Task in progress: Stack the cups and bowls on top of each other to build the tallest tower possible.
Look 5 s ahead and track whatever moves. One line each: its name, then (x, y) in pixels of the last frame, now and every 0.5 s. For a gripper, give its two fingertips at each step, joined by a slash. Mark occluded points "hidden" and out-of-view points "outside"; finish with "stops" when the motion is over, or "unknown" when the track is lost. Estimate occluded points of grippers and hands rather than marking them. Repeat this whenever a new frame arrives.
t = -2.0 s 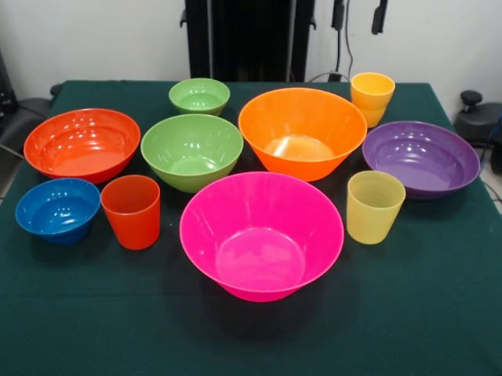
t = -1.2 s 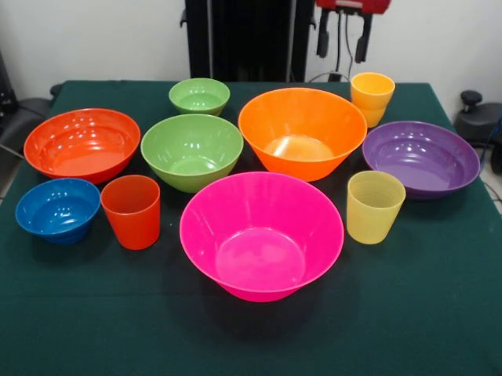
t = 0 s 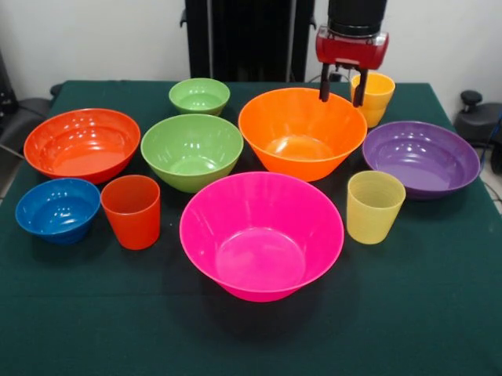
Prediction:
gripper: (356, 107)/(332, 103) (360, 97)/(333, 93) (385, 70)/(356, 68) (429, 77)/(398, 74) (453, 102)/(421, 96) (458, 144)/(424, 136) (472, 174)/(436, 166) (491, 187)/(456, 178) (500, 186)/(467, 177) (491, 178)/(460, 167) (496, 180)/(467, 167)

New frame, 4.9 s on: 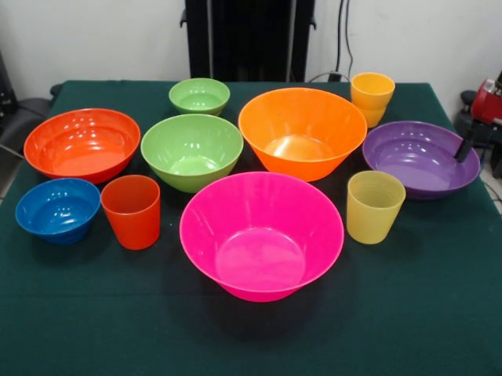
purple bowl: (421, 160) (421, 160) (421, 160) (420, 159) (417, 160) (425, 155) (450, 131) (471, 87) (460, 42) (430, 34) (391, 49)
gripper: (496, 178)/(467, 166) (488, 187)/(461, 175) (475, 191)/(449, 178) (475, 191)/(450, 178) (461, 188)/(461, 188) (472, 179)/(472, 179) outside outside outside (488, 31)/(488, 31) (441, 48)/(441, 48)

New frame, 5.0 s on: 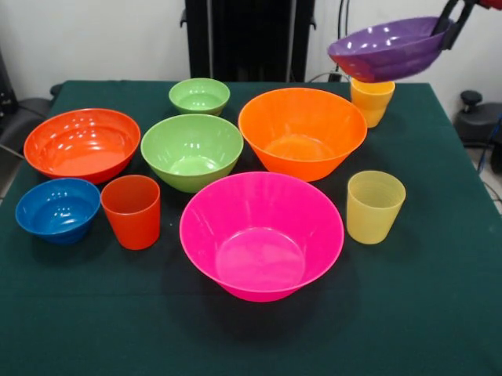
purple bowl: (391, 49) (336, 75) (282, 73) (264, 99) (289, 115) (299, 122) (301, 125) (302, 122) (303, 131) (303, 136) (303, 136)
gripper: (444, 47)/(444, 47) (386, 71)/(386, 71) (322, 73)/(322, 73) (300, 100)/(300, 100) (323, 120)/(323, 120) (339, 125)/(339, 125) (343, 130)/(343, 130) (344, 128)/(344, 128) (364, 125)/(340, 112) (373, 100)/(348, 88) (379, 88)/(354, 76)

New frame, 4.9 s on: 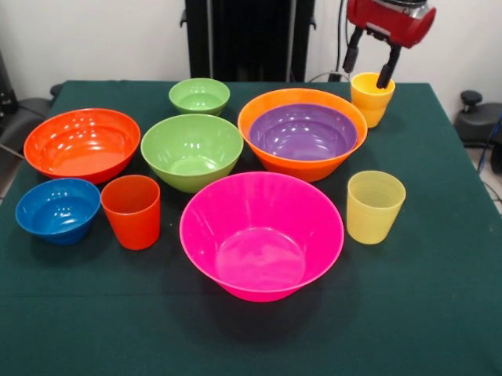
gripper: (378, 88)/(354, 76) (382, 78)/(356, 66) (377, 49)/(349, 39) (311, 63)/(286, 52) (270, 71)/(247, 59) (270, 94)/(247, 82) (280, 115)/(255, 102) (273, 122)/(248, 109) (235, 125)/(211, 112) (224, 132)/(199, 119) (243, 157)/(217, 144)

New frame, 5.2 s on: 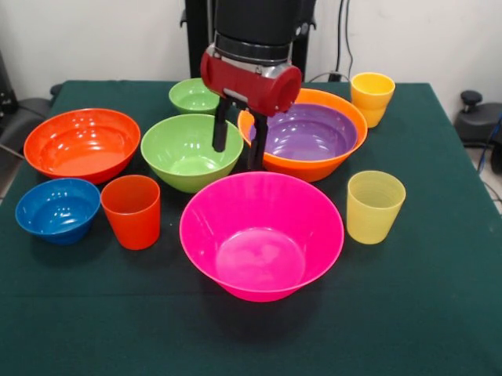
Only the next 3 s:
gripper: (251, 167)/(224, 154) (270, 174)/(243, 162) (267, 174)/(240, 161) (266, 166)/(239, 153) (252, 119)/(227, 108) (229, 116)/(204, 106) (207, 99)/(177, 93)

